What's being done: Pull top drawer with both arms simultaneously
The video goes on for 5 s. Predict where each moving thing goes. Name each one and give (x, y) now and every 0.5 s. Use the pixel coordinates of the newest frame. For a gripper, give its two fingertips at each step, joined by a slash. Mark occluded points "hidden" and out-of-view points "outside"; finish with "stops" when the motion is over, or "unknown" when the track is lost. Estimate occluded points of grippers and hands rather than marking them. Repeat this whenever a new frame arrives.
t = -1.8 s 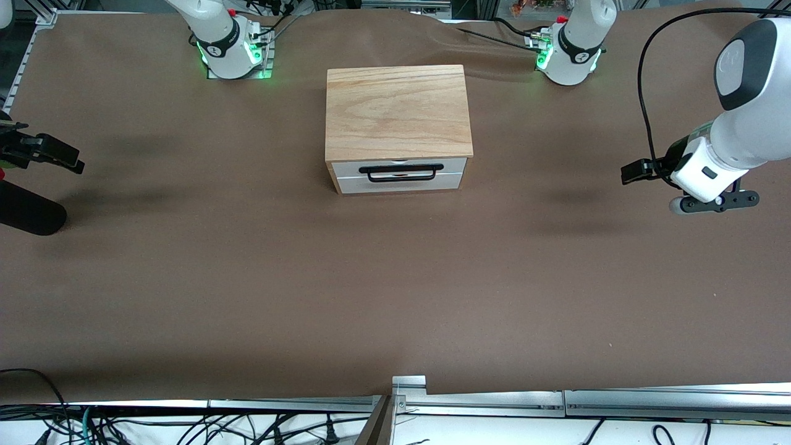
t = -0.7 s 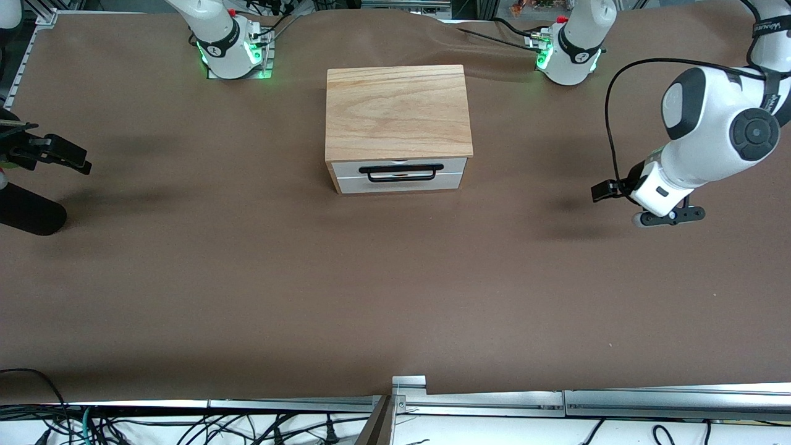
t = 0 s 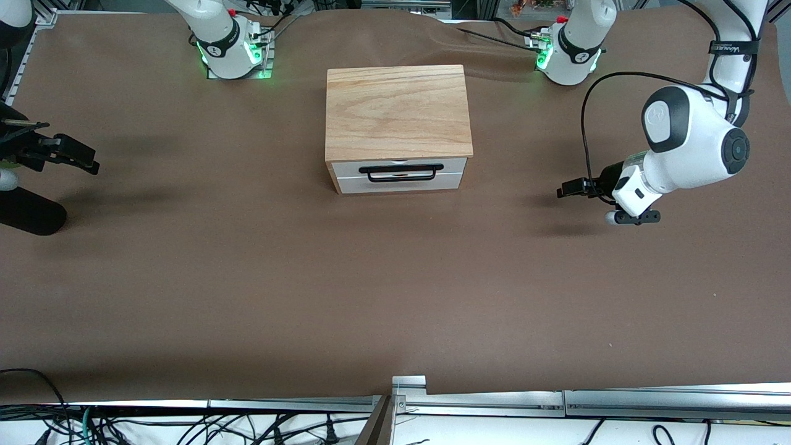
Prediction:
robot's left gripper: (558, 194)/(587, 194) (531, 197)/(548, 202) (488, 190)/(492, 200) (442, 181)/(440, 191) (426, 171)/(424, 181) (424, 170)/(424, 175) stops
robot's right gripper: (44, 167)/(94, 170) (69, 174)/(116, 176) (168, 195)/(198, 194) (224, 221)/(235, 225) (296, 233)/(298, 232) (345, 224)/(345, 216) (376, 204)/(376, 190) (376, 189)/(374, 172) (381, 184)/(379, 168) (384, 180)/(383, 169) (386, 176)/(385, 172)

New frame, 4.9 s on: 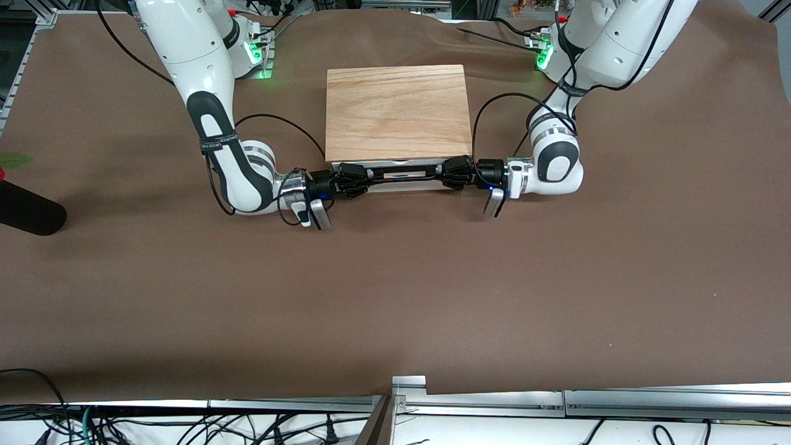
wooden drawer with white front and black handle: (399, 129) (399, 131) (400, 136) (401, 155) (402, 174) (402, 189) (403, 198) (406, 207) stops
robot's left gripper: (425, 171)/(425, 175) (425, 171)/(425, 174) (428, 181)/(428, 183) (430, 199)/(430, 201) (433, 220)/(433, 222) (432, 236)/(432, 237) (439, 247)/(439, 247) (449, 251)/(449, 251) (472, 257)/(471, 251) (509, 238)/(521, 234) (564, 191)/(593, 195)
robot's right gripper: (386, 177)/(385, 172) (386, 176)/(385, 172) (386, 185)/(386, 182) (388, 204)/(388, 201) (389, 225)/(389, 223) (388, 240)/(388, 238) (372, 261)/(373, 258) (350, 272)/(348, 260) (327, 274)/(332, 261) (270, 272)/(286, 258) (217, 266)/(247, 254)

